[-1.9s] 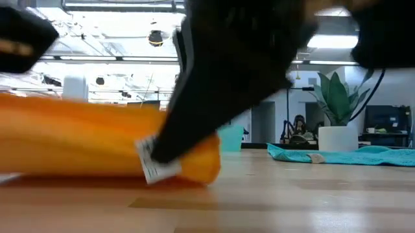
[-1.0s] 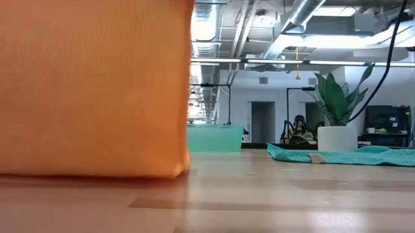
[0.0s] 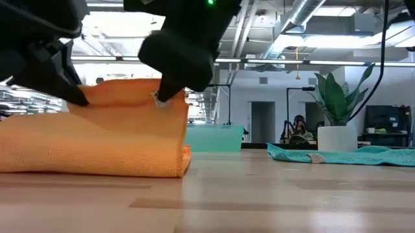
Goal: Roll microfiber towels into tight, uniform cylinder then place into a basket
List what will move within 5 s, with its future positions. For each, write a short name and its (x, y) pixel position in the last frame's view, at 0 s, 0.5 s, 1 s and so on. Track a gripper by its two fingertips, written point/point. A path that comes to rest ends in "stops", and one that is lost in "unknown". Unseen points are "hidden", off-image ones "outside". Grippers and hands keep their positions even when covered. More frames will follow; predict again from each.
orange microfiber towel: (104, 136) (106, 136) (108, 136) (106, 143) (105, 146) (102, 152) (101, 155) stops
robot's left gripper: (85, 102)/(85, 102) (93, 112)/(92, 113) (81, 105)/(74, 115) (55, 75)/(37, 84) (76, 138)/(61, 151) (71, 151)/(52, 164) (70, 150)/(51, 163) (58, 60)/(35, 66) outside (38, 52)/(10, 58) (51, 94)/(31, 105)
robot's right gripper: (160, 101)/(161, 100) (160, 101)/(161, 100) (161, 102)/(161, 102) (165, 124)/(165, 124) (161, 128)/(162, 126) (168, 127)/(173, 120) (209, 70)/(212, 66) outside outside (273, 49)/(274, 42) (280, 73)/(279, 66)

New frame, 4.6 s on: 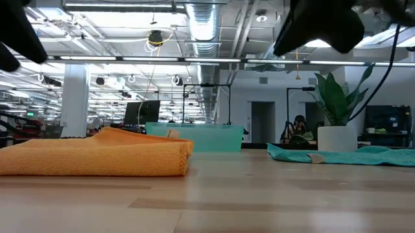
robot's left gripper: (46, 60)/(21, 67) (52, 99)/(32, 110) (75, 102)/(58, 112) (81, 108)/(60, 117) (80, 109)/(59, 118) (70, 129)/(48, 140) (60, 156)/(40, 169) (51, 133)/(26, 145) outside outside outside
robot's right gripper: (274, 58)/(275, 52) (281, 72)/(280, 65) (252, 106)/(250, 100) (170, 81)/(170, 82) (146, 90)/(148, 92) (130, 124)/(132, 123) (149, 169)/(151, 167) (158, 123)/(157, 125) outside outside outside

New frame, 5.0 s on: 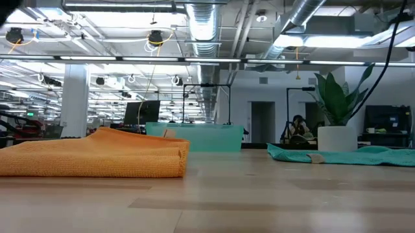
orange microfiber towel: (97, 156) (97, 156) (97, 156) (97, 156) (97, 156) (98, 156) (99, 156) (99, 150) (105, 134) (114, 141) (114, 150)
robot's left gripper: outside outside (17, 142)/outside (32, 163)/(0, 184) (49, 142)/(22, 162) (51, 162)/(30, 181) (27, 174)/(26, 175) outside (7, 112)/(5, 113) (24, 126)/(23, 126) (6, 140)/(5, 141)
robot's right gripper: outside (159, 94)/(157, 85) (151, 151)/(151, 139) (151, 173)/(154, 160) (153, 177)/(156, 164) (154, 179)/(156, 167) (153, 178)/(153, 178) (127, 140)/(127, 140) (141, 121)/(141, 121) (161, 136)/(161, 135) (176, 160)/(176, 159)

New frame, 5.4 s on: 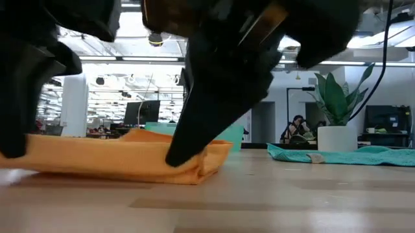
orange microfiber towel: (115, 158) (113, 148) (115, 153) (119, 147) (119, 166) (117, 169) (115, 167) stops
robot's left gripper: outside outside outside outside outside outside outside outside outside outside (2, 157)/outside
robot's right gripper: (179, 172)/(179, 172) (173, 112)/(172, 113) (202, 153)/(201, 154) (215, 112)/(214, 114) (244, 204)/(242, 204) (209, 209)/(209, 209) (196, 202)/(197, 202) (198, 203)/(199, 203) stops

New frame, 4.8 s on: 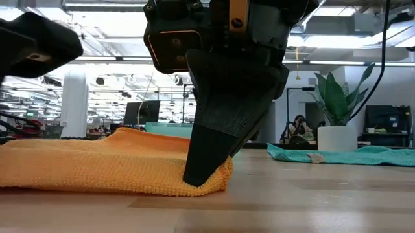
orange microfiber towel: (115, 165) (126, 165) (140, 165) (138, 164) (134, 162) (130, 160) stops
robot's left gripper: outside (32, 151)/outside (44, 180)/(22, 194) (25, 193)/outside (19, 196)/outside (13, 197)/outside (20, 197)/(6, 207) (21, 197)/(7, 207) stops
robot's right gripper: (200, 204)/(201, 204) (201, 205)/(202, 205) (201, 205)/(202, 205) (191, 205)/(191, 204) (246, 185)/(241, 184) (245, 107)/(236, 104) (223, 94)/(211, 84) (184, 131)/(180, 121) (165, 145)/(165, 134) (165, 152)/(161, 132) (203, 192)/(197, 170)

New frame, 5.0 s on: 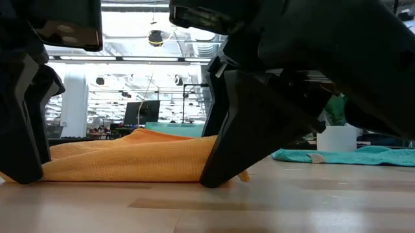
orange microfiber towel: (130, 160) (130, 159) (130, 159) (129, 159) (128, 161) (129, 161) (132, 160) (130, 160) (130, 160) (133, 160) (150, 158)
robot's left gripper: (23, 195)/(8, 206) (24, 195)/(8, 206) (24, 195)/(9, 206) (24, 195)/(8, 206) (24, 195)/(8, 206) (28, 193)/(12, 204) (48, 182)/(23, 201) (4, 134)/outside (11, 170)/outside (66, 174)/(40, 192) (84, 154)/(67, 169)
robot's right gripper: (203, 192)/(197, 170) (234, 178)/(223, 159) (242, 126)/(225, 114) (201, 162)/(192, 145) (204, 184)/(197, 166) (199, 207)/(198, 203) (197, 199)/(197, 198) (198, 200)/(198, 199) (199, 200)/(198, 200) (199, 202)/(199, 200) (202, 205)/(201, 203)

